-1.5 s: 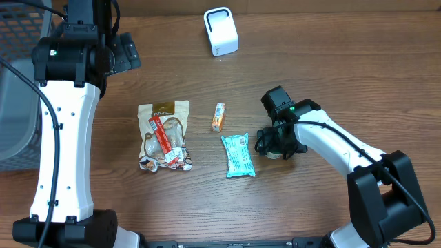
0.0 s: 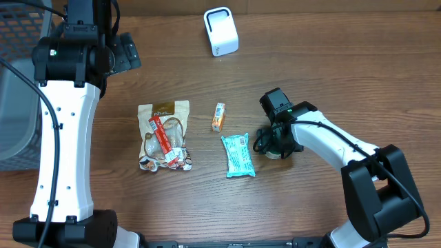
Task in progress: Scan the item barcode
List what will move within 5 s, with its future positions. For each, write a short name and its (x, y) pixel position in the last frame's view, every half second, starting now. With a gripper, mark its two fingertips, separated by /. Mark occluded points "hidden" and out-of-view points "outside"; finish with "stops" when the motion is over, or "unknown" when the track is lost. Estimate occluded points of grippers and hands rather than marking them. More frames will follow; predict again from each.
robot's right gripper: (263, 148)/(286, 146) (265, 147)/(288, 145) (265, 147)/(288, 145) (265, 148)/(289, 146) (265, 147)/(289, 145) (269, 151)/(289, 149) (267, 100)/(291, 97) (258, 63)/(283, 61) (233, 26)/(256, 25) (212, 16)/(232, 14) outside

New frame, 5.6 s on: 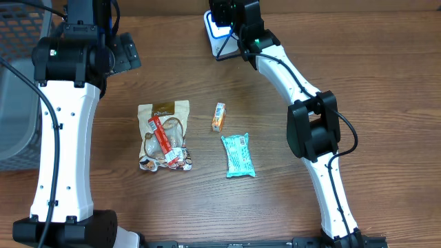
small jar with green lid: hidden hidden hidden hidden hidden (334, 92) (340, 116) stops
robot's right gripper: outside (212, 2)/(229, 1) outside outside (290, 44)/(313, 51) (325, 94)/(345, 104) (332, 110)/(349, 122) (329, 111)/(352, 125) (334, 91)/(361, 106) (283, 88)/(304, 95) (216, 107)/(234, 107)

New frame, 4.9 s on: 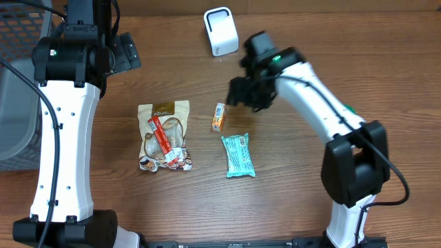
teal snack packet: (238, 156) (238, 156) (238, 156) (238, 156) (238, 156) (239, 155) (241, 151) (244, 146) stops
robot's right gripper: (226, 103)/(245, 104) (194, 115)/(211, 112) (217, 100)/(230, 101) (242, 127)/(256, 129) (237, 154)/(237, 154) (216, 169)/(216, 169) (249, 167)/(250, 166) (268, 151)/(269, 150) (263, 133)/(284, 133) (255, 135)/(275, 135) (254, 138)/(272, 137)

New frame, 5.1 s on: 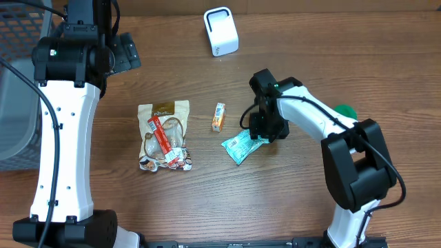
teal snack packet: (245, 145) (244, 145) (245, 143) (246, 132) (246, 102) (240, 47) (234, 5) (232, 3) (230, 4) (229, 8) (227, 12)
robot's right gripper: (254, 138)/(269, 137) (253, 139)/(269, 139) (259, 141)/(259, 141) (262, 123)/(262, 123) (262, 104)/(263, 104) (261, 27)/(261, 27) outside outside (231, 8)/(231, 8) (234, 11)/(234, 11) (232, 15)/(232, 15)

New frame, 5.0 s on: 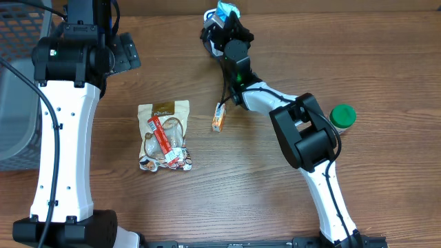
teal snack packet: (227, 12) (223, 16) (222, 22) (239, 44) (260, 71) (277, 95) (290, 114) (290, 114) (290, 114) (290, 114) (301, 117)
robot's right gripper: (232, 15)/(232, 15) (229, 21)/(230, 21) (221, 30)/(221, 30) (225, 19)/(225, 19) (261, 31)/(261, 31) (293, 88)/(293, 88) (296, 104)/(306, 99) (283, 90)/(299, 91) (273, 94)/(286, 97) (270, 109)/(283, 111) (284, 116)/(297, 118)

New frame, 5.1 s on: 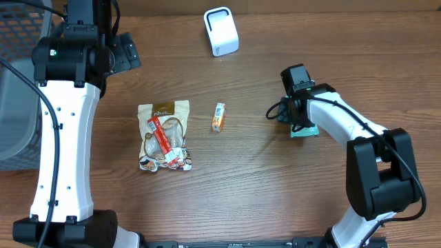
teal snack packet: (303, 117) (308, 117) (308, 117) (311, 119) (313, 120) (314, 117) stops
robot's right gripper: (287, 115)/(301, 118) (287, 112)/(301, 114) (270, 105)/(284, 105) (290, 106)/(304, 108) (285, 106)/(300, 107) (229, 113)/(242, 113) (222, 117)/(222, 117) (230, 116)/(230, 116) (226, 115)/(226, 115) (225, 116)/(225, 116) (222, 116)/(222, 116)

